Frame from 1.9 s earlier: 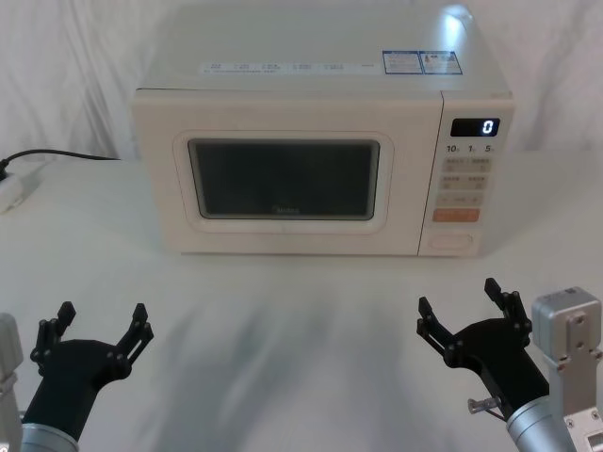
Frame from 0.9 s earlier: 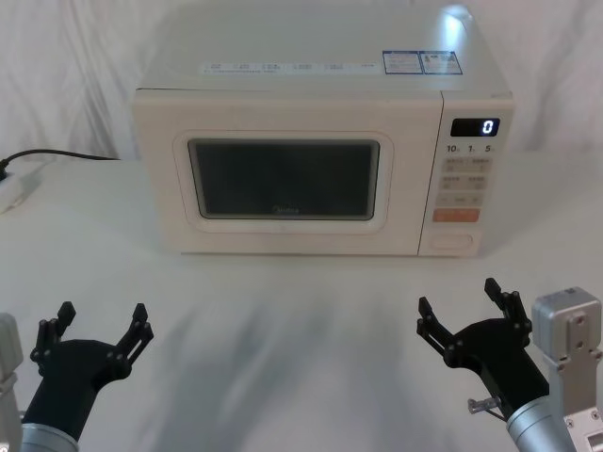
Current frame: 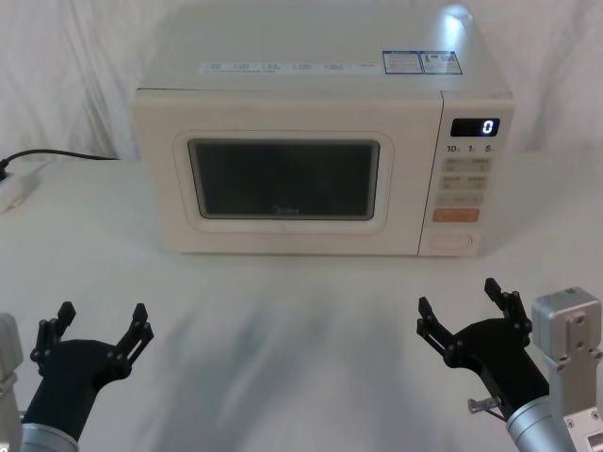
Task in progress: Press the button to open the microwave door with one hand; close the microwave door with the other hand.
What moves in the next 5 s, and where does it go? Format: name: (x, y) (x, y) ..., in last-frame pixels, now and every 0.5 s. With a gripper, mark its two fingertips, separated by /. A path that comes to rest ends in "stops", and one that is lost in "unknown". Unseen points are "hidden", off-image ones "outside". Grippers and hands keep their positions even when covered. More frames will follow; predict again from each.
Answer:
right gripper: (423, 299)/(490, 281) (435, 296)/(478, 284) (448, 293)/(467, 288) (455, 294)/(464, 291) (455, 284)/(464, 282) (458, 268)/(466, 267) (456, 258)/(464, 257) (452, 252)/(460, 251) (448, 248)/(456, 247) (445, 244)/(452, 243) (444, 240)/(452, 240)

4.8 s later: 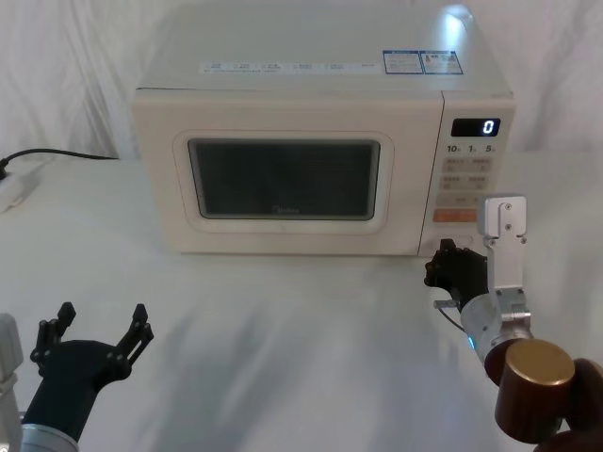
white microwave door: (289, 171) (289, 171) (289, 171) (289, 171) (289, 171) (289, 171) (282, 196) (272, 227) (239, 255) (216, 271) (202, 281)
right gripper: (443, 241)/(450, 240) (447, 239)/(454, 239) (451, 239)/(459, 238) (455, 238)/(461, 238) (452, 238)/(459, 237) (451, 236)/(459, 236) (450, 235)/(458, 235) (449, 234)/(457, 234) (451, 236)/(458, 235) (452, 239)/(459, 238) (471, 240)/(478, 239)

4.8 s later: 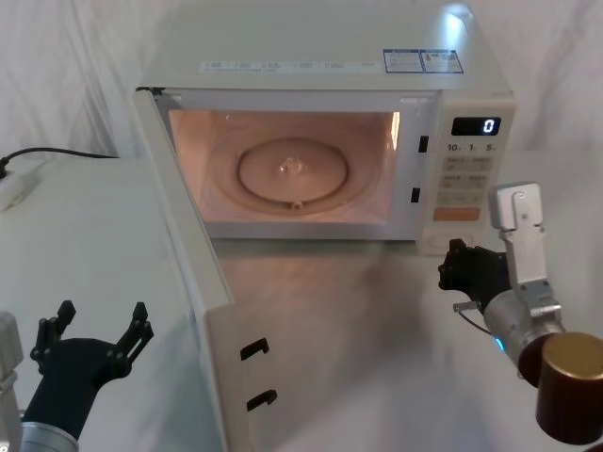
left gripper: (69, 303)/(140, 305) (69, 303)/(140, 305) (69, 303)/(140, 305) (69, 303)/(140, 305) (69, 304)/(140, 306) (69, 304)/(140, 306) (65, 297)/(138, 299) (59, 293)/(125, 295) (65, 295)/(108, 299) (97, 285)/(114, 288) (133, 263)/(142, 266)
right gripper: (452, 241)/(460, 240) (499, 239)/(506, 239) (511, 245)/(528, 246) (508, 254)/(540, 255) (481, 261)/(538, 263) stops

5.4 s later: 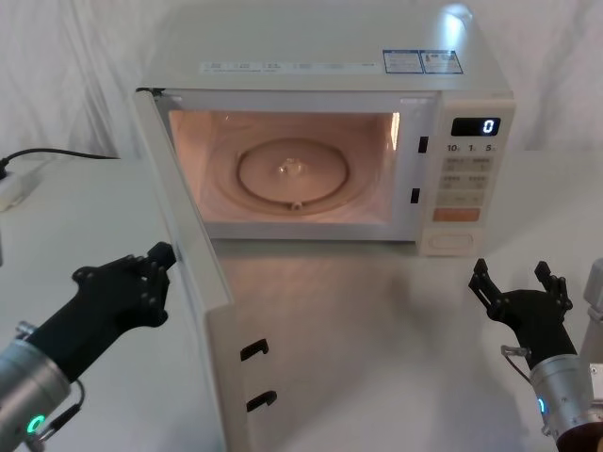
white microwave door: (202, 281) (228, 261) (247, 245) (266, 228) (281, 213) (286, 199) (289, 187) (290, 180) (290, 176) stops
left gripper: (162, 244)/(171, 248) (198, 214)/(207, 218) (220, 195)/(229, 199) (243, 177)/(252, 180) (261, 159)/(270, 161) (271, 144)/(280, 147) (278, 135)/(287, 138) (284, 130)/(293, 131) (283, 124)/(291, 126) stops

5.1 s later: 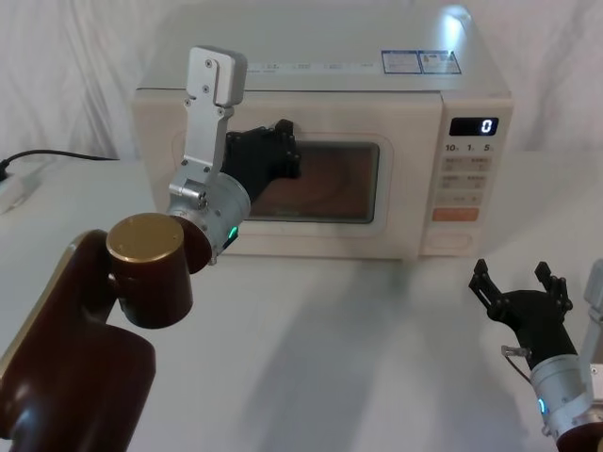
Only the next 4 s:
left gripper: (283, 121)/(291, 123) (279, 128)/(287, 129) (275, 134)/(283, 135) (260, 143)/(272, 146) (201, 165)/(235, 174) (135, 199)/(191, 210) (93, 232)/(160, 240) (85, 245)/(152, 251) (86, 246)/(153, 252)

